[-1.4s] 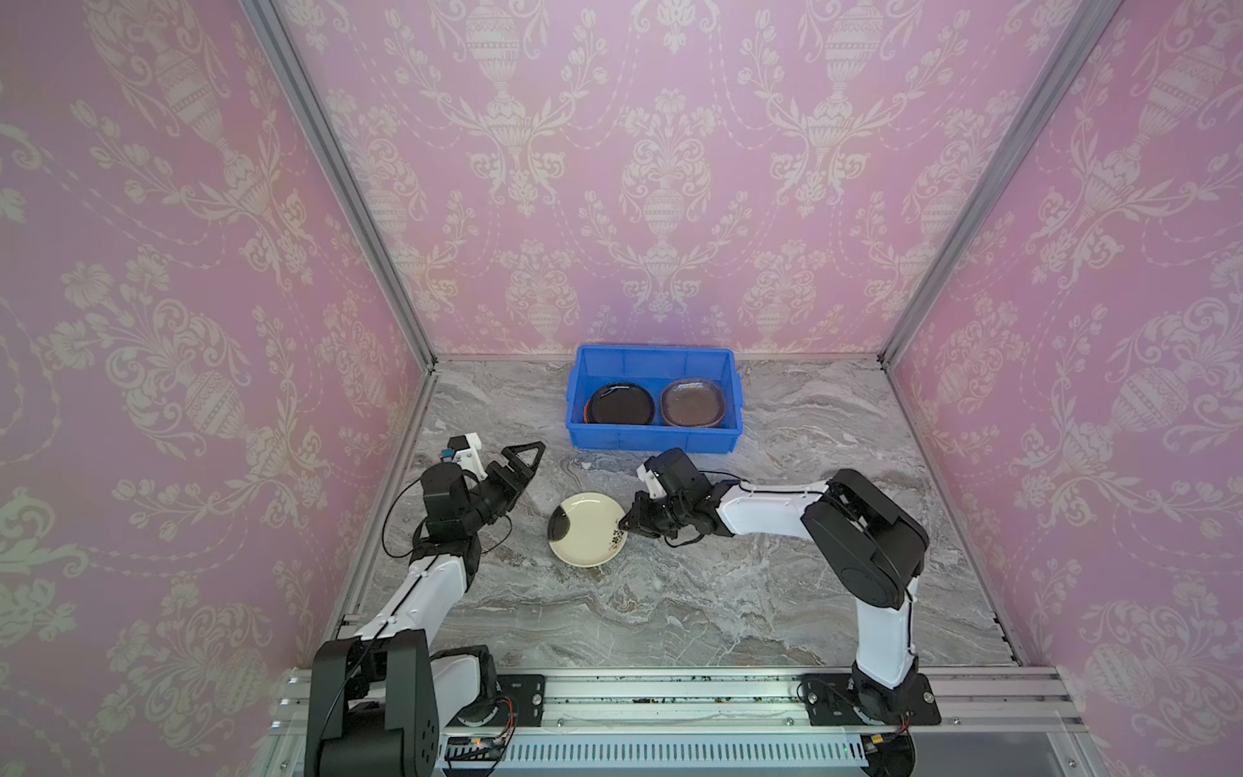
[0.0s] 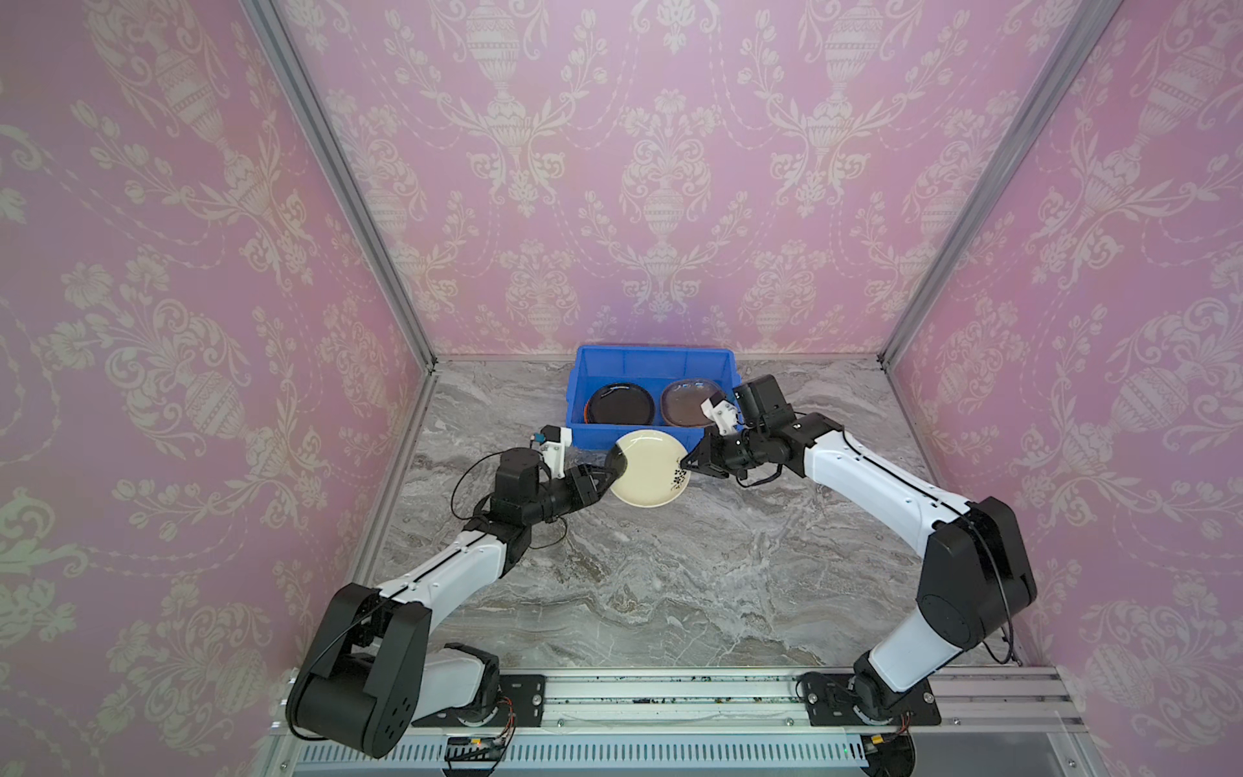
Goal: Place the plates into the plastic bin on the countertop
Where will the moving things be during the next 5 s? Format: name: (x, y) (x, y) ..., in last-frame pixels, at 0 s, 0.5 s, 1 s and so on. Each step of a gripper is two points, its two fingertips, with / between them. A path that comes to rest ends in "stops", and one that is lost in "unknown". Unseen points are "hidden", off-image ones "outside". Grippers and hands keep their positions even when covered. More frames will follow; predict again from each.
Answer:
cream plate with dark patch: (647, 468) (647, 464) (647, 461) (637, 432) (620, 387) (618, 387) (619, 392) (621, 397) stops
robot's left gripper: (606, 478)/(617, 473) (612, 467)/(613, 466) (617, 464)/(618, 464) (594, 472)/(620, 455) (584, 475)/(611, 459) stops
robot's right gripper: (682, 464)/(683, 465) (678, 462)/(679, 463) (672, 454)/(675, 455) (665, 435)/(666, 436) (640, 381)/(641, 381) (639, 387)/(640, 388) (642, 392)/(643, 393) (643, 395)/(647, 398) (645, 397)/(655, 402) (654, 391)/(664, 396) (657, 396)/(662, 398)

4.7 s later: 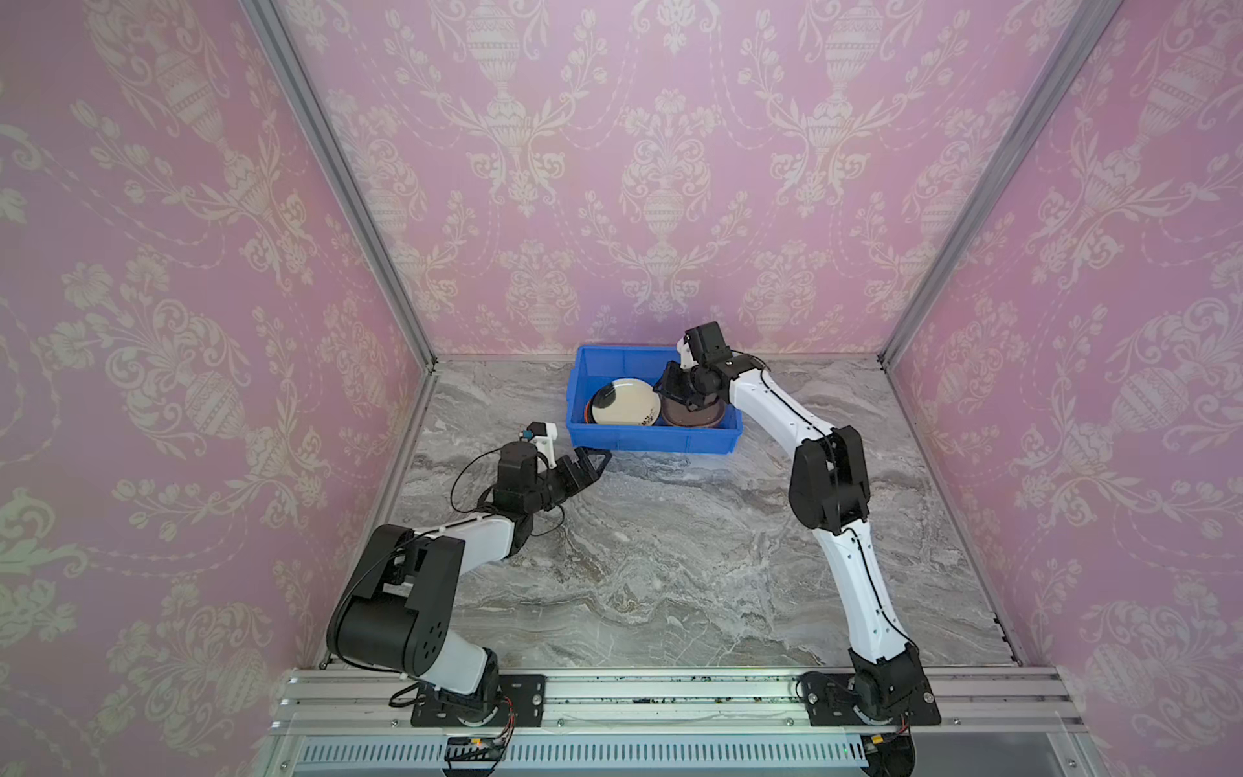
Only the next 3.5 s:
robot's left gripper: (584, 472)/(609, 454) (584, 473)/(609, 455) (584, 472)/(609, 455) (580, 456)/(607, 441) (518, 437)/(564, 431) (469, 468)/(520, 462) stops
robot's right gripper: (655, 388)/(663, 392) (656, 403)/(660, 405) (653, 404)/(658, 406) (666, 383)/(674, 387) (699, 367)/(736, 375) (747, 441)/(793, 443) (795, 444)/(847, 449) (798, 471)/(844, 476)

